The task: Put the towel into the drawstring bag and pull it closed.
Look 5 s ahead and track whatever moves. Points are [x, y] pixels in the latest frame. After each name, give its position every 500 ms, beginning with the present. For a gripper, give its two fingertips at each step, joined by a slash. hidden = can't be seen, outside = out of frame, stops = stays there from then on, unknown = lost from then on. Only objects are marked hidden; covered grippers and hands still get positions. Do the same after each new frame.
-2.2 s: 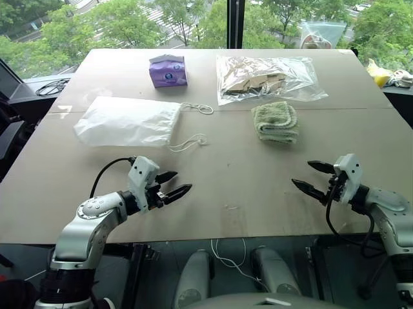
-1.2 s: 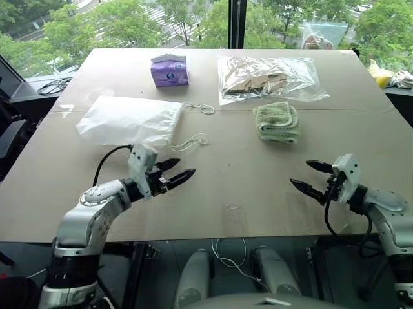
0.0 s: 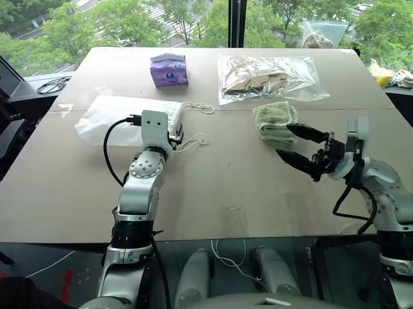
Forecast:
white drawstring bag: [130, 122] [130, 122] [128, 121] [120, 117] [115, 115] [111, 115] [112, 114] [122, 110] [136, 108] [142, 109] [157, 108]
folded green towel: [276, 122] [276, 122] [276, 122] [276, 122] [276, 122] [276, 122] [276, 122] [276, 122] [275, 123] [273, 123] [244, 126]
left gripper: [173, 121]/[181, 126] [167, 127]/[172, 130] [158, 133]/[160, 134] [143, 131]/[145, 132] [134, 129]/[136, 131] [128, 130]/[130, 132] [128, 131]/[130, 132] [132, 122]/[134, 123] [139, 113]/[141, 114] [148, 113]/[150, 114] [166, 113]/[168, 114]
right gripper: [286, 126]/[276, 149] [289, 126]/[276, 149] [292, 126]/[277, 148] [293, 125]/[277, 146] [299, 117]/[278, 135] [296, 113]/[274, 129] [294, 115]/[272, 131] [304, 112]/[280, 125] [292, 113]/[273, 123] [281, 118]/[270, 128] [250, 122]/[246, 128]

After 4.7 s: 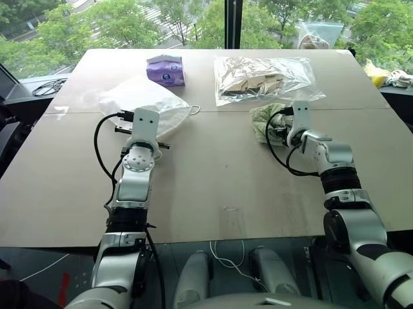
white drawstring bag: [145, 109] [165, 107] [183, 105] [200, 102] [207, 102] [195, 105] [193, 110] [192, 115] [205, 105] [224, 83] [239, 88]
folded green towel: [272, 124] [226, 128] [225, 129] [224, 129] [226, 123] [227, 120] [226, 115] [224, 111] [233, 108] [245, 101] [253, 105]
left gripper: [152, 114]/[154, 115] [175, 113]/[177, 114] [183, 117]/[185, 118] [191, 121]/[193, 123] [206, 123]/[208, 125] [228, 122]/[230, 124] [233, 125]/[235, 127] [239, 127]/[240, 129] [244, 129]/[245, 131] [253, 129]/[254, 131] [249, 115]/[251, 117]
right gripper: [277, 120]/[270, 128] [232, 124]/[229, 128] [231, 124]/[228, 127] [230, 123]/[227, 127] [233, 117]/[230, 120] [234, 118]/[230, 122] [233, 114]/[230, 117] [232, 109]/[229, 112] [239, 106]/[236, 109] [251, 101]/[247, 104] [261, 99]/[254, 105]

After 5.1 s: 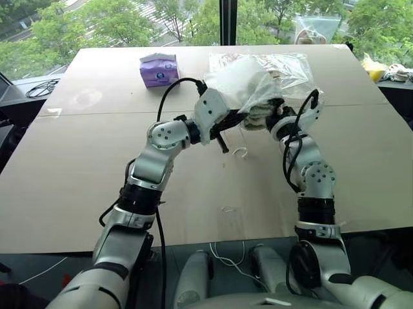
white drawstring bag: [242, 91] [230, 104] [230, 105] [233, 106] [232, 106] [234, 106] [234, 106] [234, 106] [232, 96] [227, 84] [222, 72]
folded green towel: [255, 106] [234, 113] [234, 115] [236, 116] [235, 115] [241, 118] [243, 118] [243, 118] [238, 111] [231, 107] [225, 103]
left gripper: [248, 112]/[249, 114] [226, 95]/[228, 98] [228, 96]/[229, 98] [227, 97]/[228, 100] [227, 99]/[228, 102] [181, 83]/[199, 97] [203, 127]/[217, 142] [221, 136]/[227, 144] [199, 106]/[201, 108] [162, 58]/[164, 59] [125, 10]/[128, 10]
right gripper: [263, 98]/[255, 105] [236, 112]/[226, 118] [267, 140]/[246, 155] [259, 144]/[253, 147] [273, 134]/[270, 136] [281, 116]/[279, 118] [285, 113]/[283, 115] [284, 112]/[282, 114] [297, 89]/[294, 91] [318, 51]/[316, 53] [340, 13]/[337, 14]

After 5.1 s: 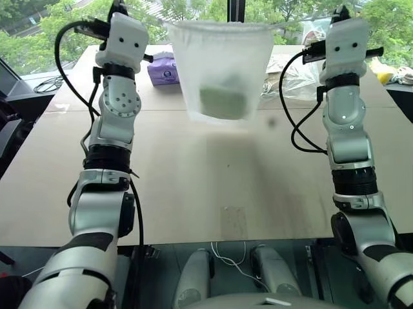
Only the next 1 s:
white drawstring bag: [221, 70] [219, 87] [227, 102]
folded green towel: [223, 102] [223, 109] [223, 115]
left gripper: [118, 0]/[121, 0] [103, 62]/[106, 63] [94, 86]/[96, 88]
right gripper: [344, 6]/[341, 6] [341, 58]/[339, 59] [353, 95]/[351, 96]

